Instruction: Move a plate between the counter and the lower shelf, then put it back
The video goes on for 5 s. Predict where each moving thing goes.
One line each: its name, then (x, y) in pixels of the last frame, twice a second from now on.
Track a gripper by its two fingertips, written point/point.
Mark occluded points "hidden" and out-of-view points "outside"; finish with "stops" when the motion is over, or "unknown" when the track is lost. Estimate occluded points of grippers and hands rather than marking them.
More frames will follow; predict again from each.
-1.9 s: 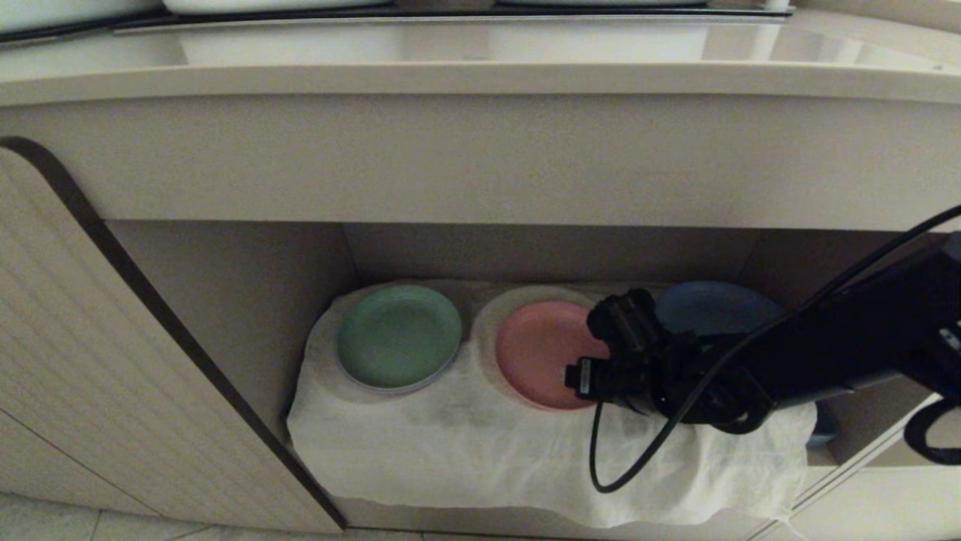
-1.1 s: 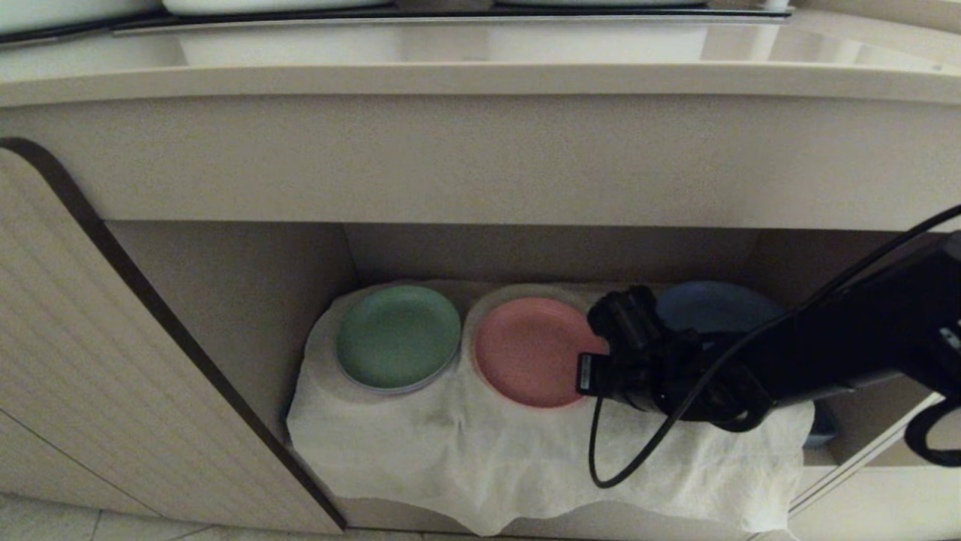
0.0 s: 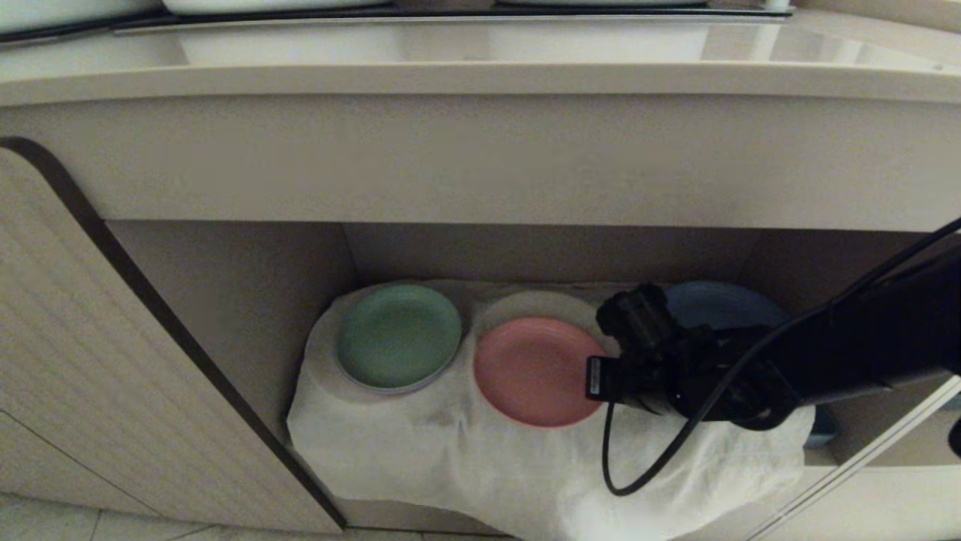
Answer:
pink plate: (542, 371) (549, 381) (557, 394) (571, 408) (585, 422) (598, 431) (621, 439) (656, 453) (692, 476) (733, 511) (762, 530)
robot's right gripper: (602, 382)/(608, 383) (611, 388)/(616, 388) (623, 392)/(627, 393) (638, 398)/(642, 398) (653, 408)/(658, 408) (667, 413)/(672, 414) (694, 424)/(699, 424) (736, 443)/(741, 444) (779, 472)/(784, 474) (836, 519)/(842, 520) outside

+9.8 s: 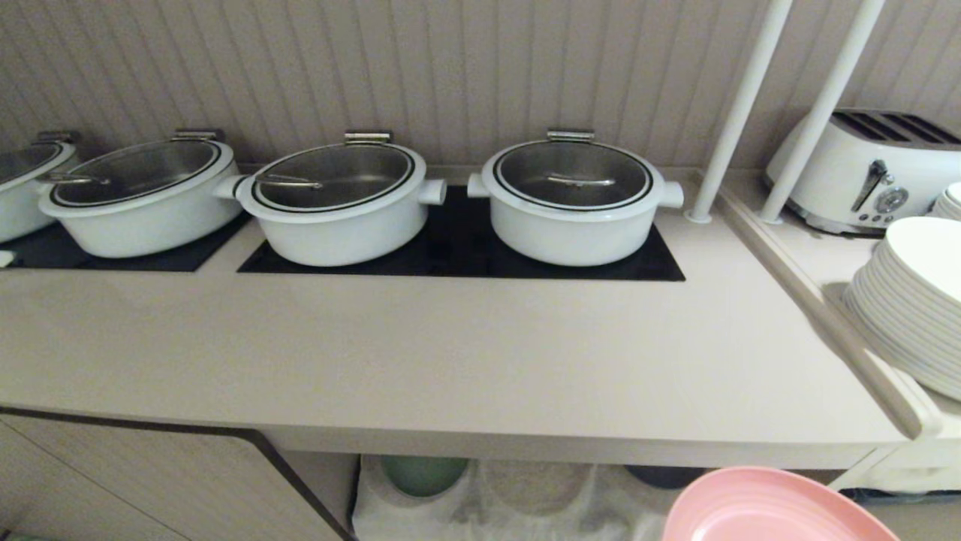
pink plate: (782, 539) (785, 539) (784, 539) (790, 539) (796, 539) stops

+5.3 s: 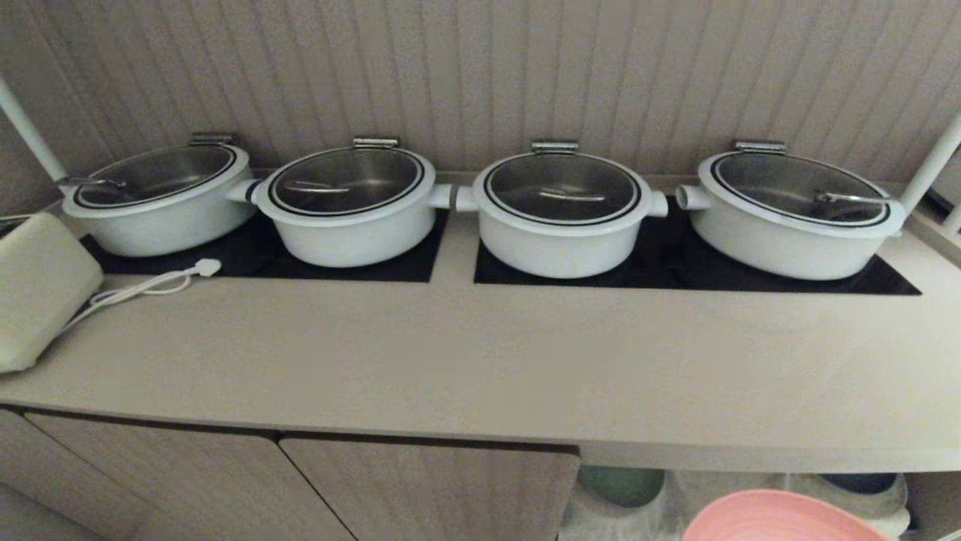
pink plate: (802, 539) (801, 539) (785, 539) (741, 493) (697, 445) (657, 400) (622, 359) (605, 339) (605, 332) (598, 332) (598, 332)
robot's right gripper: outside outside outside outside (800, 473)/(805, 475) (732, 402)/(737, 404) (688, 369)/(692, 371) (666, 359)/(669, 361) (655, 354)/(671, 362) (637, 334)/(682, 358) (645, 320)/(703, 351)

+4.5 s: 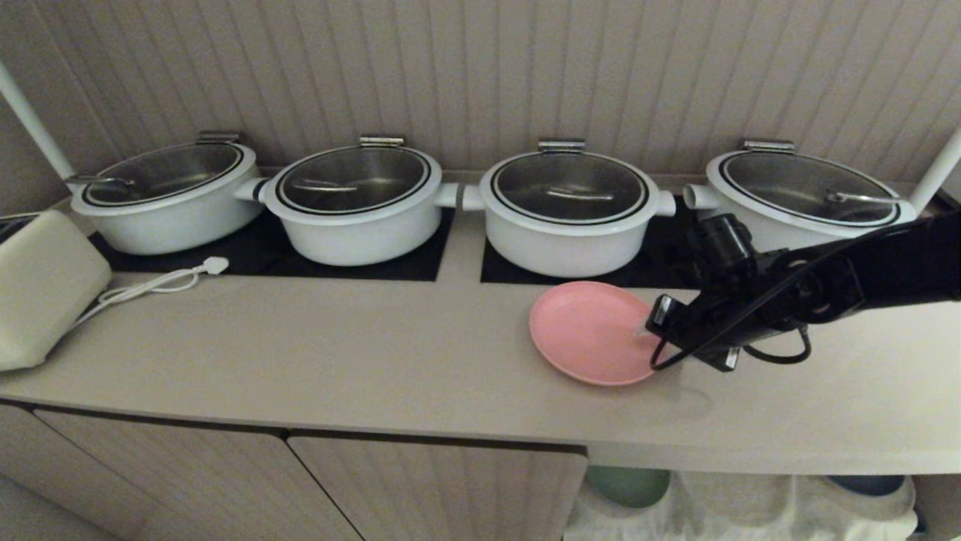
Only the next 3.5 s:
robot's right gripper: (638, 335)/(681, 358) (644, 321)/(702, 352) (670, 320)/(727, 349) (756, 350)/(759, 351) (887, 408)/(890, 408) outside outside outside

